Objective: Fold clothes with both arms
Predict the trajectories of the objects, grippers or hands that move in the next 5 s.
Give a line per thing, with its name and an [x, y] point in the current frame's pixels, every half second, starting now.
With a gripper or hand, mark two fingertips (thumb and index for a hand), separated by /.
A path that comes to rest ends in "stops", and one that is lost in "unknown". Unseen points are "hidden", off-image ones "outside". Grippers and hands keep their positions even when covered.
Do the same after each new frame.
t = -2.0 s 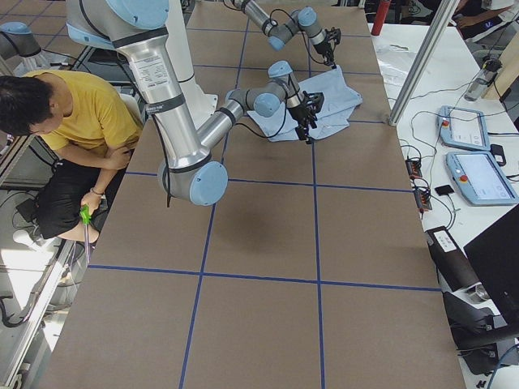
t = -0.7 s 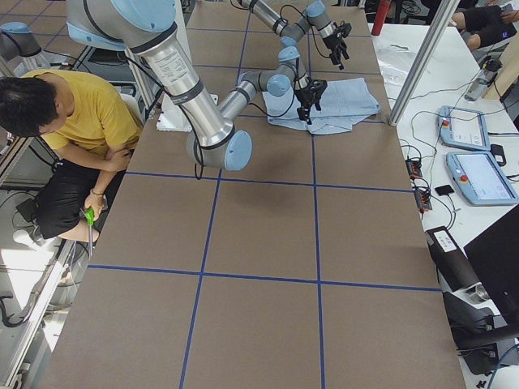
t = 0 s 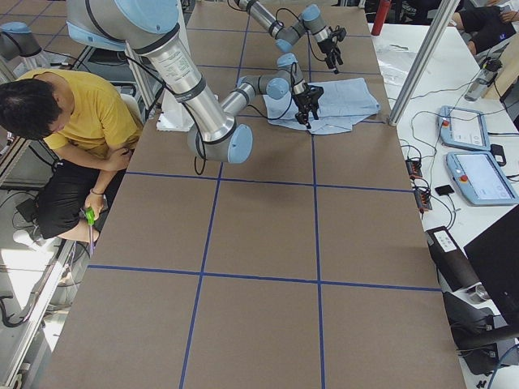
light blue shirt: [323, 106] [323, 106] [323, 106] [323, 106] [323, 106] [323, 106] [323, 106] [320, 110] [316, 116] stops
green-handled reacher tool: [91, 229] [91, 229] [91, 229] [91, 229] [90, 229] [89, 229] [89, 229] [82, 234] [74, 241] [71, 243] [70, 244]
hand on the left: [124, 148]/[131, 152] [121, 151]/[127, 155] [114, 156]/[120, 161] [107, 161]/[113, 166] [97, 177]/[100, 182] [86, 197]/[86, 203] [76, 216]/[71, 223] [69, 221]/[64, 229] [64, 219]/[61, 229] [66, 219]/[64, 229] [69, 219]/[69, 228]
hand on the right: [86, 208]/[92, 220] [86, 208]/[92, 220] [86, 208]/[92, 220] [86, 208]/[92, 220] [85, 209]/[92, 220] [84, 209]/[92, 220] [83, 210]/[91, 220] [75, 213]/[82, 223] [63, 217]/[70, 228] [59, 220]/[67, 229] [56, 222]/[66, 229]
robot's left gripper: [341, 66]/[337, 74] [341, 66]/[336, 75] [340, 67]/[336, 75] [340, 67]/[336, 75] [340, 67]/[336, 75] [340, 67]/[336, 75] [339, 67]/[335, 76] [337, 70]/[333, 78] [336, 70]/[332, 78] [335, 69]/[330, 78] [329, 67]/[323, 75]
robot's right gripper: [317, 120]/[309, 128] [317, 124]/[310, 132] [314, 125]/[307, 134] [312, 126]/[305, 134] [313, 125]/[305, 134] [312, 126]/[308, 130] [311, 128]/[311, 128] [306, 134]/[305, 134] [302, 136]/[301, 138] [303, 116]/[298, 126] [300, 105]/[299, 114]

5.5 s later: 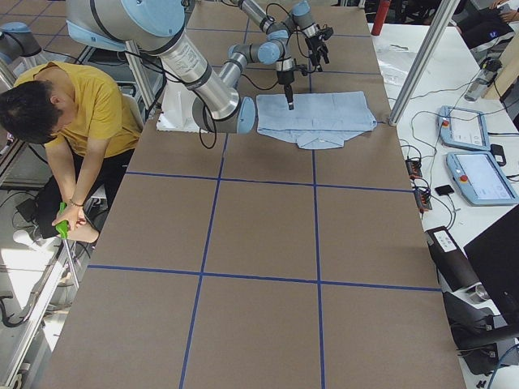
green-handled reacher tool: [68, 246] [70, 246] [70, 246] [69, 246] [74, 242] [81, 236] [88, 231] stops
hand on the left: [71, 219]/[73, 228] [60, 220]/[57, 227] [58, 220]/[54, 227] [57, 220]/[54, 227] [47, 202]/[44, 209] [34, 177]/[30, 184] [21, 153]/[17, 160] [23, 152]/[20, 160] [25, 152]/[22, 160] [32, 157]/[30, 165] [51, 177]/[50, 185]
hand on the right: [54, 224]/[65, 229] [59, 221]/[68, 229] [59, 221]/[68, 229] [58, 221]/[67, 229] [64, 219]/[74, 227] [73, 215]/[82, 224] [82, 212]/[91, 222] stops
robot's right gripper: [290, 104]/[292, 110] [285, 111]/[288, 115] [284, 116]/[288, 119] [285, 119]/[288, 122] [286, 122]/[290, 124] [291, 117]/[294, 121] [292, 113]/[293, 119] [289, 117]/[291, 122] [288, 119]/[290, 124] [288, 123]/[291, 126] [289, 139]/[294, 144]

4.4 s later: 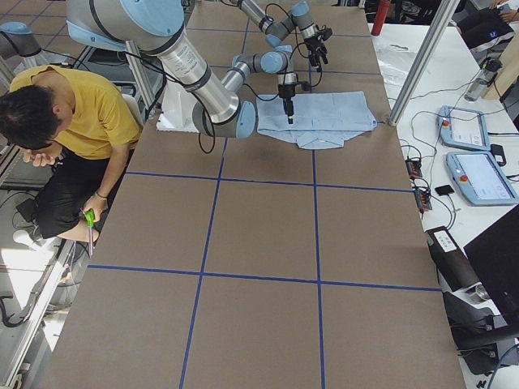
green-handled reacher tool: [90, 229] [90, 229] [90, 229] [88, 231] [85, 234] stops
hand on the left: [27, 152]/[24, 160] [46, 172]/[45, 180] [65, 191]/[65, 199] [83, 202]/[80, 211] [85, 203]/[83, 213] stops
hand on the right: [84, 211]/[92, 222] [84, 211]/[92, 222] [84, 211]/[92, 222] [82, 213]/[90, 222] [81, 213]/[88, 222] [74, 194]/[77, 202] [64, 164]/[62, 172] [54, 135]/[46, 142] [54, 131]/[42, 137] [53, 131]/[41, 138] [52, 133]/[40, 141]
robot's left gripper: [326, 65]/[320, 73] [326, 65]/[319, 73] [326, 65]/[320, 73] [323, 67]/[317, 73] [291, 77]/[289, 82] [266, 90]/[265, 97] [262, 96]/[262, 100] stops
robot's right gripper: [288, 121]/[291, 124] [289, 135]/[293, 139] [288, 149]/[293, 154] [293, 129]/[297, 139] [292, 119]/[293, 133] stops

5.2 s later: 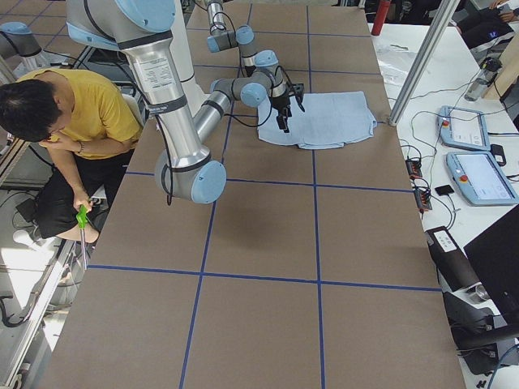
green-handled reacher tool: [83, 235] [82, 236] [82, 236] [80, 240] [77, 245] [78, 244] [80, 240] [80, 238] stops
hand on the right: [51, 134]/[40, 142] [50, 135]/[40, 143] [49, 133]/[39, 141] [53, 139]/[44, 146] [57, 147]/[50, 152] [65, 152]/[57, 157] [74, 154]/[65, 162] [76, 172]/[69, 176] [105, 193]/[104, 200] [102, 198]/[102, 207] [90, 200]/[91, 210]
robot's left gripper: [261, 99]/[261, 100] [261, 99]/[261, 99] [261, 99]/[261, 99] [261, 99]/[261, 99] [261, 99]/[261, 99] [261, 99]/[261, 99] [261, 99]/[261, 99] [261, 99]/[261, 99] [261, 99]/[261, 99] [261, 99]/[261, 99] [255, 90]/[255, 90]
robot's right gripper: [290, 118]/[287, 132] [278, 115]/[268, 128] [265, 117]/[253, 128] [266, 121]/[253, 130] [268, 121]/[256, 130] [269, 124]/[259, 131] [270, 123]/[261, 130] [268, 125]/[265, 127] [268, 124]/[268, 124] [269, 122]/[268, 122] [265, 116]/[265, 116]

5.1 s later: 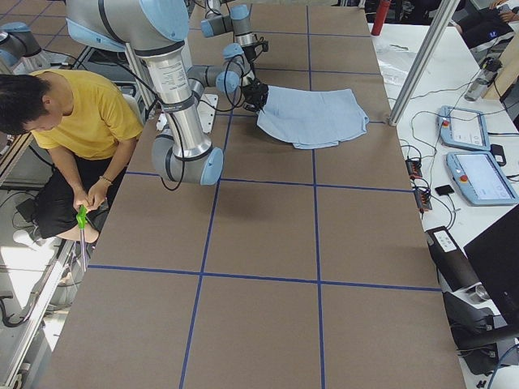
light blue shirt: [311, 117] [300, 117] [288, 117] [291, 117] [297, 117] [301, 118] [303, 118] stops
hand on the right: [89, 200]/[90, 210] [88, 203]/[89, 212] [88, 206]/[88, 214] [86, 208]/[88, 217] stops
robot's left gripper: [254, 88]/[254, 88] [242, 72]/[242, 72] [251, 71]/[251, 71] [286, 74]/[286, 74] [311, 84]/[311, 84] [319, 90]/[319, 90] [321, 89]/[321, 89] [324, 86]/[324, 87] [322, 74]/[319, 82] [320, 69]/[316, 78] [320, 67]/[315, 75]
robot's right gripper: [263, 115]/[263, 115] [239, 99]/[239, 99] [253, 96]/[253, 96] [286, 101]/[286, 101] [309, 105]/[309, 106] [318, 110]/[318, 110] [324, 113]/[324, 113] [330, 106]/[326, 112] [330, 98]/[321, 111] [320, 104]/[312, 116] [327, 116]/[321, 126]

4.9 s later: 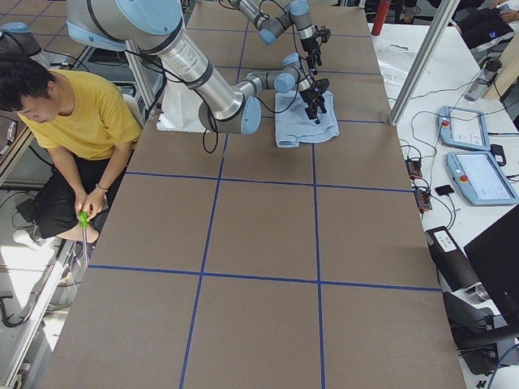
robot's left gripper: [320, 67]/[315, 75] [319, 66]/[315, 74] [319, 65]/[314, 73] [309, 57]/[304, 65] [297, 33]/[289, 42] [296, 7]/[288, 15] outside/[287, 5] [279, 3]/[276, 9] outside/[274, 3] outside outside
robot's right gripper: [325, 114]/[319, 124] [348, 131]/[343, 139] [356, 117]/[353, 127] [349, 129]/[351, 141] [332, 175]/[342, 193] [296, 231]/[304, 257] [262, 258]/[265, 287] [260, 259]/[261, 288] [259, 259]/[261, 288] stops

